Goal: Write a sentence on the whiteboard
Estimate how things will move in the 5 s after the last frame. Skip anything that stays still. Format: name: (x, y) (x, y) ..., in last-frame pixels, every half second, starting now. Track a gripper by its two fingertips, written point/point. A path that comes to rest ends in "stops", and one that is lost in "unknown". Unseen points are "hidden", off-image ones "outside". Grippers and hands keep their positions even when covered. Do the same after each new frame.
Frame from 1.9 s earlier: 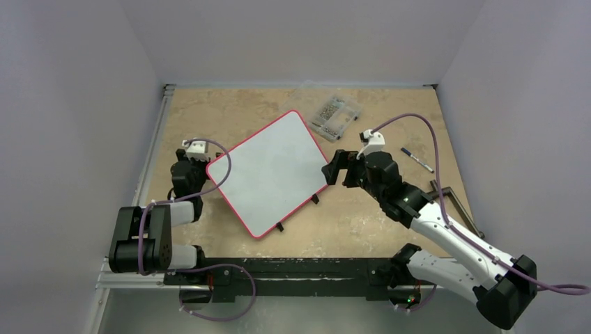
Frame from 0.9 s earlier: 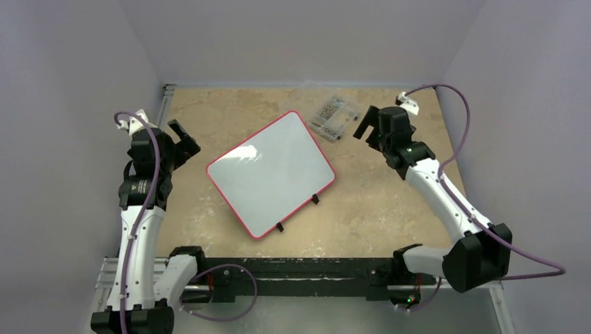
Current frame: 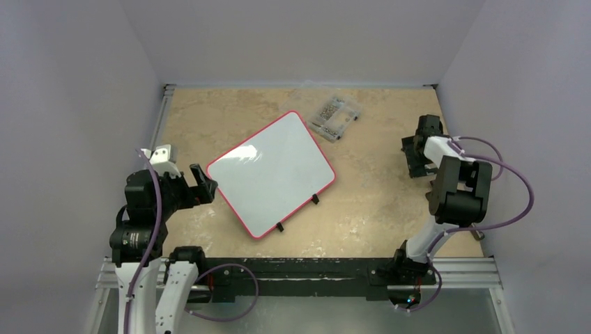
white marker pen: (418, 161) (418, 161) (417, 160) (409, 156) (384, 152) (375, 143) (372, 131) (349, 126) (344, 121) stops
blue marker cap: (405, 151) (405, 151) (405, 153) (396, 159) (372, 158) (363, 153) (359, 146) (339, 144) (333, 139) (334, 135) (329, 134)
robot's left gripper: (186, 186)/(216, 182) (187, 187)/(216, 184) (187, 187)/(217, 186) (186, 188)/(216, 186) (186, 189)/(216, 186) (207, 176)/(233, 177) (246, 152)/(267, 156) (295, 143)/(314, 152) (316, 132)/(331, 140) (329, 134)/(338, 140) (338, 136)/(340, 137)
robot's right gripper: (405, 150)/(411, 173) (410, 145)/(415, 165) (413, 155)/(416, 165) (405, 158)/(406, 160) (375, 156)/(376, 157) (380, 142)/(381, 144) (374, 137)/(375, 139) (343, 133)/(344, 134) (339, 128)/(340, 129) stops

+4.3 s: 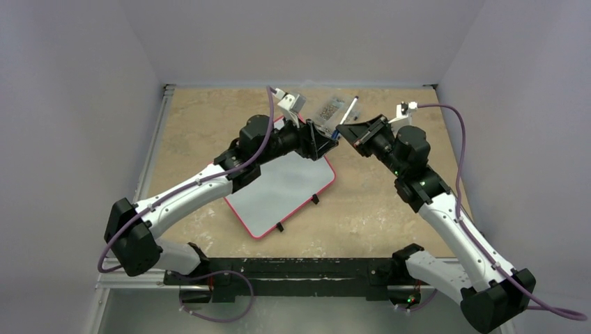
white marker pen: (346, 116) (347, 117) (347, 119) (342, 126) (340, 137) (342, 142) (342, 143) (342, 144) (342, 145) (339, 144) (348, 137)
blue marker cap: (335, 135) (331, 134) (326, 134) (320, 138) (317, 146) (316, 151) (315, 151) (315, 150) (314, 152) (314, 152) (309, 150)
robot's left gripper: (325, 133)/(337, 141) (337, 138)/(339, 139) (333, 141)/(334, 143) (316, 151)/(317, 153) (316, 153)/(316, 155) (316, 157)/(316, 159) (315, 156)/(316, 159) (316, 157)/(316, 159) (315, 158)/(315, 160) (312, 155)/(313, 157) (309, 152)/(310, 155)
robot's right gripper: (339, 126)/(340, 127) (338, 127)/(339, 128) (328, 129)/(342, 131) (326, 148)/(332, 133) (325, 149)/(327, 139) (325, 148)/(326, 141) (324, 145)/(325, 141) (323, 144)/(324, 141) (323, 146)/(323, 145) (324, 143)/(324, 143) (338, 135)/(339, 135)

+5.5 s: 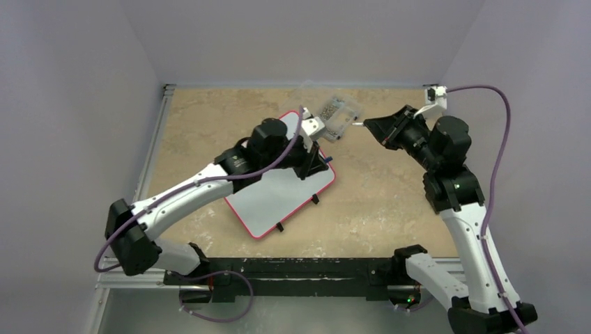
white marker pen: (379, 125) (380, 128) (400, 127) (399, 126) (396, 126) (371, 131) (356, 140) (347, 144) stops
blue marker cap: (327, 160) (348, 184) (355, 186) (358, 198) (361, 210) stops
robot's left gripper: (326, 164)/(328, 166) (348, 191)/(349, 192) (356, 191)/(358, 192) (353, 193)/(363, 198) (342, 177)/(357, 189) (256, 143)/(277, 151) (235, 137)/(256, 142) (245, 141)/(257, 142) (247, 144)/(255, 143) (252, 148)/(256, 146) (256, 147)/(256, 147)
robot's right gripper: (368, 120)/(370, 121) (369, 122)/(371, 122) (391, 119)/(393, 119) (392, 118)/(394, 119) (389, 117)/(391, 118) (359, 126)/(361, 127) (343, 138)/(344, 138) (337, 142)/(338, 142) stops

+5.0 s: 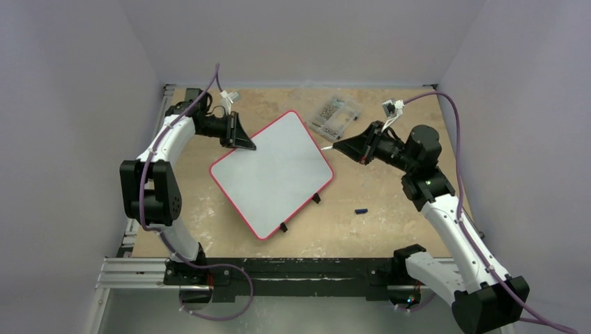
white marker pen: (345, 145) (324, 159) (309, 165) (288, 171) (265, 172) (254, 173) (252, 172) (254, 176) (257, 180) (253, 174) (252, 172)
robot's right gripper: (335, 143)/(336, 143) (315, 157)/(316, 156) (299, 164)/(299, 162) (276, 178)/(277, 176) (254, 169)/(255, 167) (243, 171)/(245, 169) (241, 169)/(242, 167) (243, 171)/(244, 169) (249, 181)/(250, 179) (241, 167)/(242, 165) (240, 167)/(242, 165)

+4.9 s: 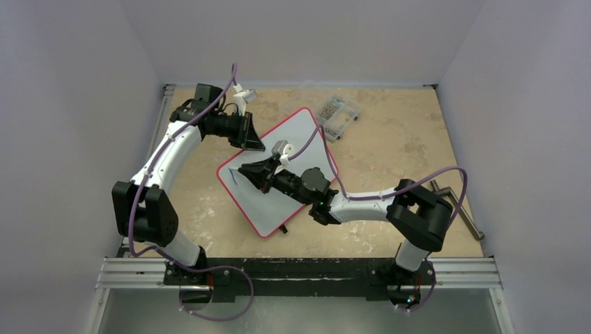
white marker pen: (250, 171) (258, 176) (264, 181) (257, 172) (253, 168) (260, 172) (266, 176) (270, 173) (267, 166) (265, 166) (270, 173)
robot's right gripper: (240, 167)/(242, 165) (248, 173)/(250, 171) (254, 177)/(256, 175) (247, 167)/(249, 165) (243, 162)/(245, 160) (251, 168)/(253, 166) (257, 172)/(259, 170) (261, 169)/(262, 167) (257, 161)/(259, 159) (256, 162)/(258, 160) (261, 169)/(263, 167)

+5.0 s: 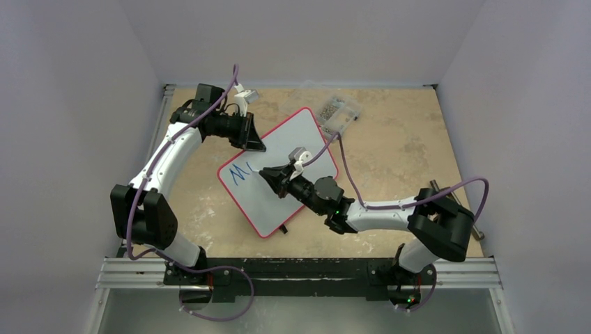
robot's right gripper: (261, 169)/(263, 168) (263, 168)/(264, 166) (258, 159)/(260, 157) (257, 162)/(259, 160) (260, 162)/(262, 160) (265, 161)/(267, 160) (262, 164)/(264, 162) (260, 159)/(262, 158) (259, 157)/(261, 155) (267, 164)/(268, 163) (272, 169)/(274, 167)

